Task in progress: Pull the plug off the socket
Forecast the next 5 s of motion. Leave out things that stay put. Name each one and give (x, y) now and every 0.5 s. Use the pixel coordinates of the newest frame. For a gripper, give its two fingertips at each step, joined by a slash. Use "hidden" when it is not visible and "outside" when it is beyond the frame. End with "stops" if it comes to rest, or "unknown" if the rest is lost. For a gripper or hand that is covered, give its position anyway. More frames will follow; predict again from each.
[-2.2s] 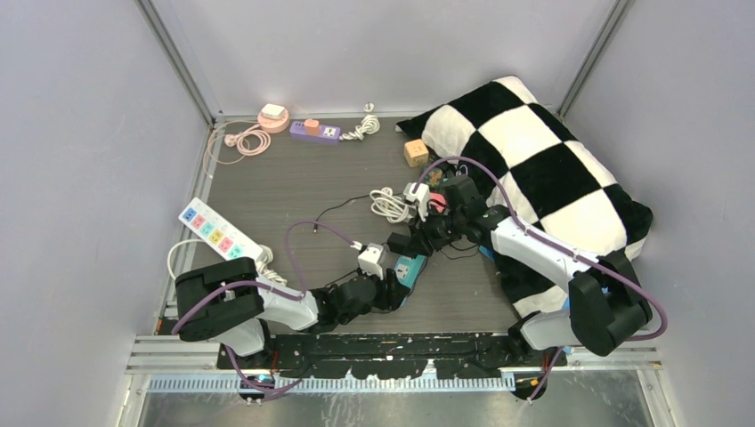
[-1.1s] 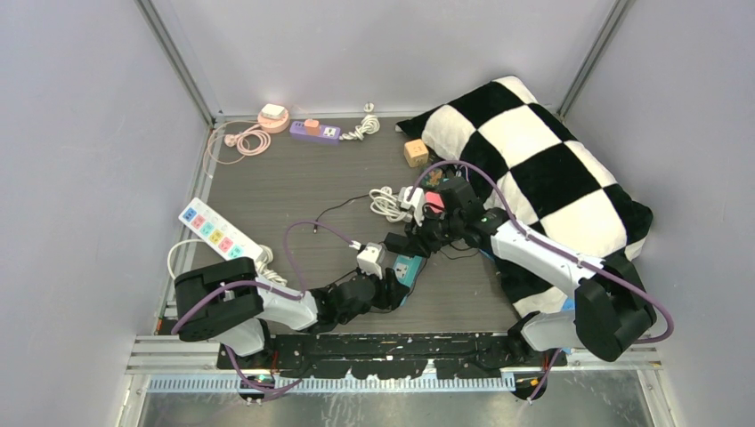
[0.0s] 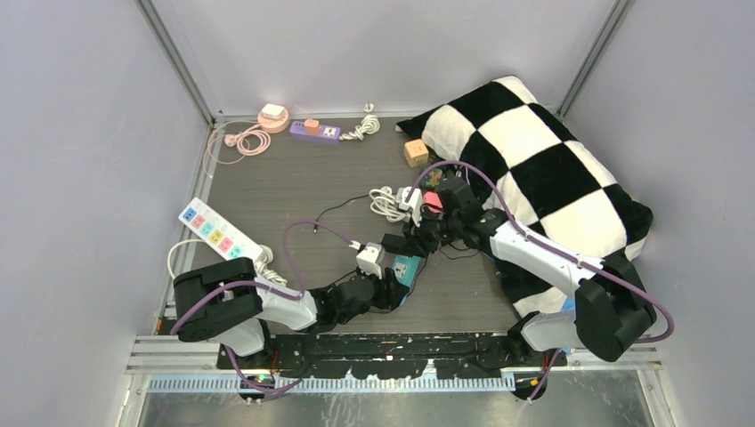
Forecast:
black plug adapter: (398, 244) (398, 244) (398, 244) (400, 243) (399, 243) (398, 246) (399, 249) (400, 253) (405, 250) (411, 250) (414, 257)
robot's left gripper: (391, 279)/(406, 284) (392, 279)/(407, 284) (392, 279)/(407, 283) (394, 278)/(408, 283) (394, 278)/(409, 283) (395, 278)/(410, 282) (392, 273)/(406, 277) (388, 274)/(404, 278) (381, 275)/(402, 285) (373, 271)/(393, 293) (363, 261)/(385, 289)
robot's right gripper: (399, 251)/(403, 241) (403, 250)/(406, 239) (398, 252)/(401, 241) (403, 248)/(407, 237) (400, 250)/(403, 239) (399, 251)/(402, 239) (402, 260)/(404, 250) (404, 259)/(406, 249) (409, 253)/(412, 244) (416, 250)/(418, 240) (421, 258)/(422, 247)

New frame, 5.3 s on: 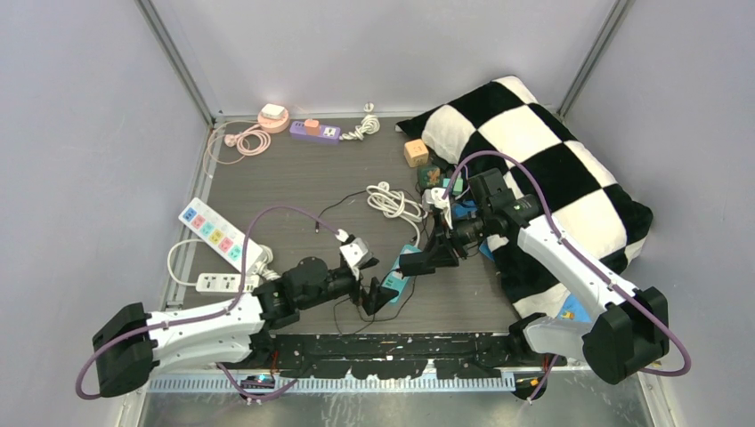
black plug adapter: (416, 264) (417, 265) (418, 266) (419, 267) (416, 267) (403, 263) (382, 253) (371, 255) stops
robot's left gripper: (378, 261)/(398, 290) (399, 258)/(412, 283) (416, 262)/(421, 279) (420, 267)/(422, 276) (418, 264)/(420, 271) (404, 262)/(406, 269) (379, 248)/(384, 255) (367, 255)/(373, 260) stops
robot's right gripper: (423, 265)/(422, 254) (424, 266)/(422, 255) (424, 268)/(423, 257) (426, 270)/(424, 260) (427, 276)/(425, 245) (435, 264)/(435, 232) (428, 240)/(441, 216) (423, 230)/(441, 217) (424, 226)/(431, 224) (422, 224)/(426, 222) (423, 226)/(424, 226)

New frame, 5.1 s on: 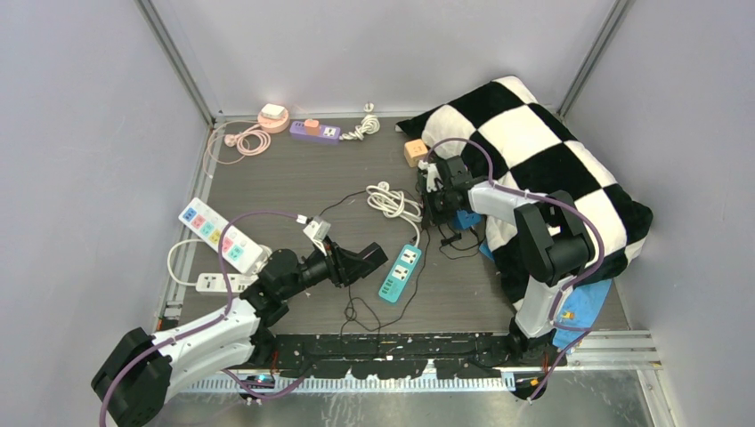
black plug adapter: (369, 258) (368, 256) (371, 256) (396, 235) (451, 211) (459, 207) (455, 196) (453, 191) (451, 202) (449, 207) (447, 209)
robot's left gripper: (367, 257)/(372, 261) (365, 255)/(371, 259) (367, 255)/(373, 260) (394, 232)/(397, 238) (446, 209)/(448, 215) (452, 220)/(457, 221) (456, 188)/(462, 189) (454, 179)/(461, 179) (444, 186)/(463, 188) (432, 185)/(453, 193) (406, 196)/(430, 210)
robot's right gripper: (423, 226)/(424, 226) (424, 218)/(424, 218) (430, 208)/(430, 208) (466, 178)/(467, 178) (500, 154)/(500, 154) (485, 173)/(485, 172) (475, 182)/(476, 182) (465, 186)/(483, 180) (461, 188)/(480, 180) (456, 192)/(475, 183) (450, 202)/(467, 191)

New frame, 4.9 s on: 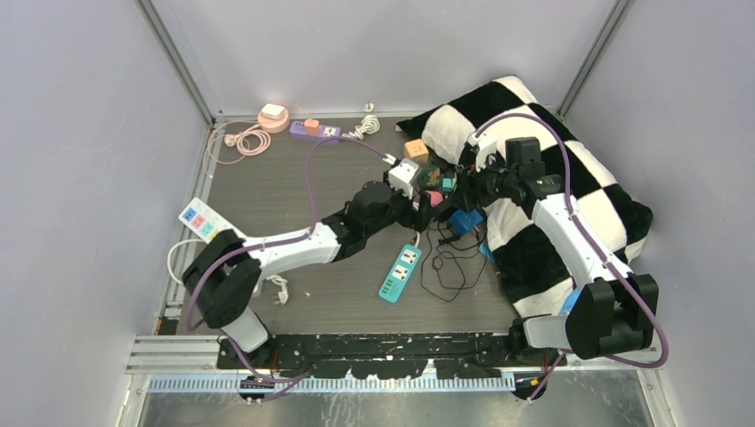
teal power strip: (400, 274) (400, 274) (400, 274) (400, 274) (400, 274) (400, 274) (398, 275) (394, 278) (391, 281) (381, 275) (367, 263)
robot's left gripper: (413, 195)/(436, 209) (377, 200)/(406, 214) (384, 208)/(403, 209) (401, 213)/(431, 221) (408, 217)/(426, 221) (416, 226)/(426, 228) (419, 230)/(425, 231) (414, 227)/(420, 228) (412, 228)/(415, 228) (391, 222)/(394, 222) (368, 212)/(371, 211)

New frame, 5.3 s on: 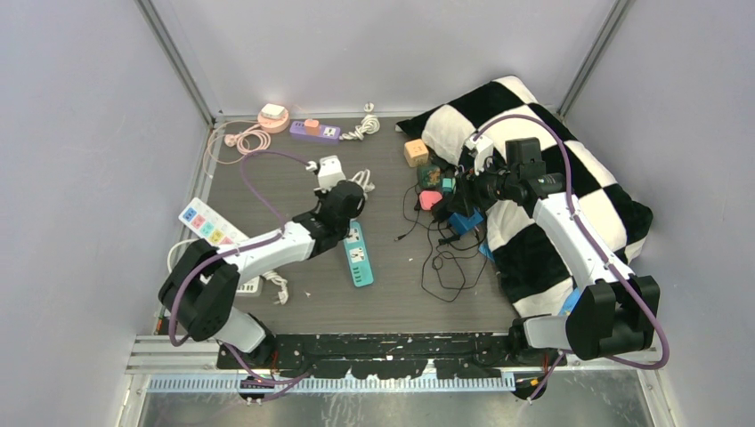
teal power strip: (357, 255) (326, 235) (295, 220) (266, 207) stops
robot's left gripper: (342, 197)/(344, 196) (287, 179)/(288, 177) (250, 180)/(252, 178) (220, 186)/(222, 182) (208, 191)/(222, 166) (235, 162)/(255, 135) (284, 121)/(305, 113) (308, 113)/(338, 118) (302, 127)/(329, 130) (303, 127)/(327, 128) (304, 124)/(324, 124)

